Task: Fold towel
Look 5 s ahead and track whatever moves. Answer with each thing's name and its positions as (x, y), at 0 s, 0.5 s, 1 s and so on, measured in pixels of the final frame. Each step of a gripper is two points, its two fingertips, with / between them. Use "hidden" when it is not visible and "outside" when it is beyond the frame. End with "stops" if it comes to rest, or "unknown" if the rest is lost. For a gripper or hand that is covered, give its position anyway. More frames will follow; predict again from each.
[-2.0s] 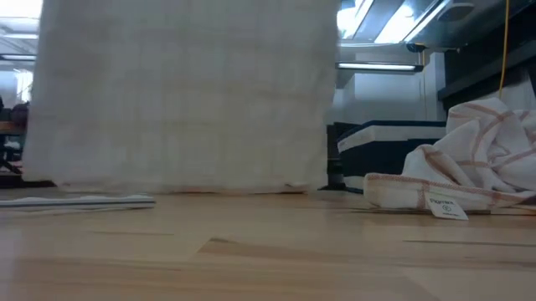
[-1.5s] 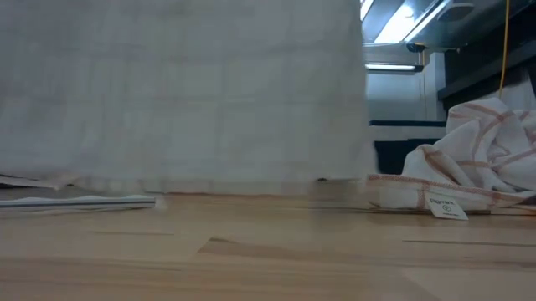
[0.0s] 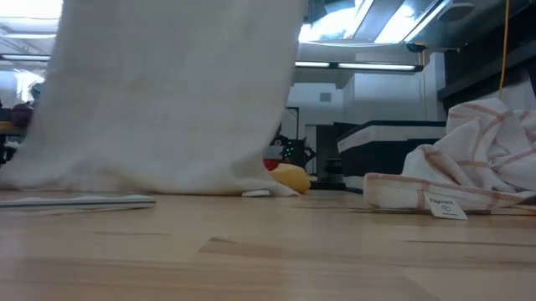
white towel: (166, 94) (200, 86) (198, 75) (190, 69) (210, 78) (228, 89) (254, 91) (238, 92) (211, 93) (192, 92) (202, 88)

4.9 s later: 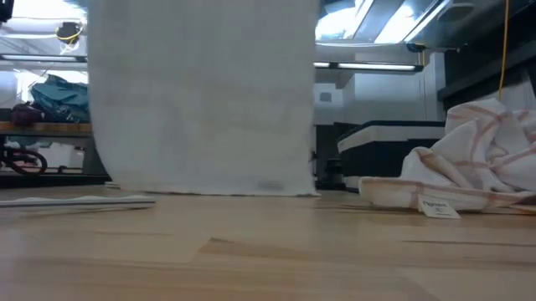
white towel: (204, 88) (193, 88) (200, 84) (239, 100) (247, 142) (197, 138) (197, 140) (208, 139) (219, 138) (234, 125) (238, 125)
robot's right gripper: outside outside outside outside outside outside outside (380, 12)/(379, 12) (412, 16)/(411, 17) (528, 22)/(525, 24) outside

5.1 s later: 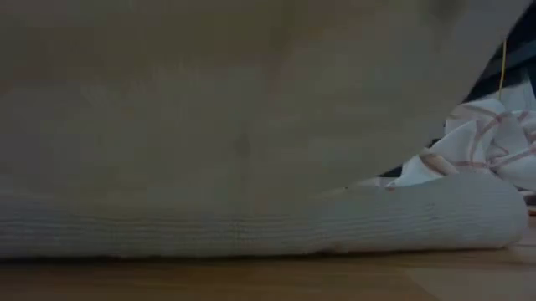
white towel: (239, 125) (249, 126) (255, 131) (256, 152) (260, 182) (258, 196) (255, 209) (255, 209) (255, 212) (254, 213) (250, 213)
robot's right gripper: outside outside outside (465, 12)/(464, 14) (368, 112)/(368, 112) (344, 120)/(344, 121) (344, 114)/(348, 126) (343, 106)/(346, 124) (366, 177)/(362, 189) (373, 225)/(367, 231) (372, 226)/(367, 232)

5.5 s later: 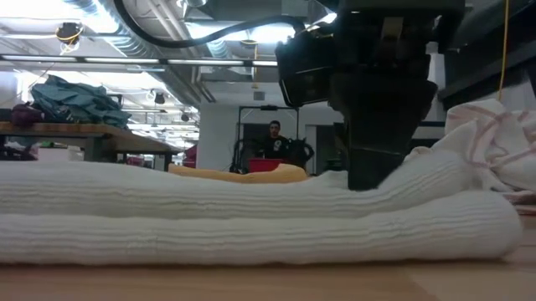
white towel: (247, 213) (218, 215) (201, 216) (201, 216) (201, 216) (194, 217) (169, 219) (140, 222) (117, 224) stops
robot's left gripper: outside outside (77, 168)/(79, 174) (95, 140)/(97, 142) (27, 148)/(26, 148) (19, 192)/(24, 194) (71, 189)/(76, 192) (103, 178)/(107, 182) (119, 124)/(118, 122) (1, 100)/outside outside
robot's right gripper: (366, 224)/(363, 232) (335, 207)/(340, 225) (349, 182)/(347, 216) (264, 88)/(269, 124) (305, 166)/(305, 168) (301, 193)/(301, 196) (247, 225)/(259, 236) (139, 156)/(173, 193) (115, 3)/(134, 55) (213, 41)/(193, 59) (217, 44)/(196, 61)

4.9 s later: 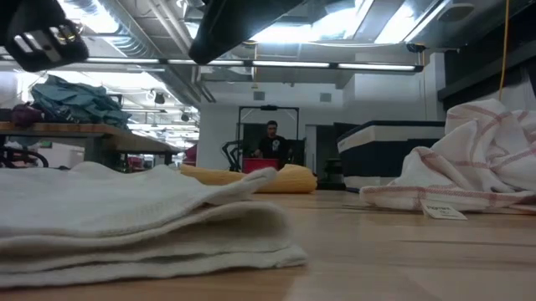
white towel: (117, 224) (117, 224) (117, 224) (117, 224) (117, 224) (116, 224) (108, 225) (95, 220) (90, 187) (86, 125) (78, 133)
robot's left gripper: outside (11, 77)/outside outside (77, 111)/(32, 74) outside outside outside outside outside outside outside
robot's right gripper: (218, 44)/(197, 62) (216, 43)/(196, 61) (216, 42)/(196, 60) (216, 42)/(196, 60) (250, 62)/(214, 71) (323, 197)/(239, 174) (264, 265)/(200, 226) (239, 264)/(226, 255) (172, 113)/(170, 112) (113, 9)/(113, 9) (113, 43)/(114, 43)

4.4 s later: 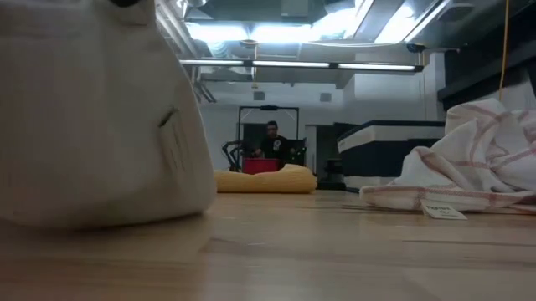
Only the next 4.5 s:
white towel: (88, 124) (80, 130) (74, 146) (69, 161) (71, 167) (74, 169) (74, 170) (74, 171) (74, 174) (74, 176)
robot's left gripper: outside outside outside outside (9, 148)/(19, 151) outside/(16, 149) (22, 102)/(35, 105) (37, 122)/(45, 121) (53, 138)/(59, 146) (52, 117)/(61, 124)
robot's right gripper: outside (107, 32)/(108, 33) (129, 93)/(130, 93) (140, 128)/(141, 127) (136, 126)/(143, 123) (131, 126)/(141, 121) (97, 129)/(108, 127) (99, 169)/(109, 164) (101, 171)/(110, 165) (111, 167)/(121, 161)

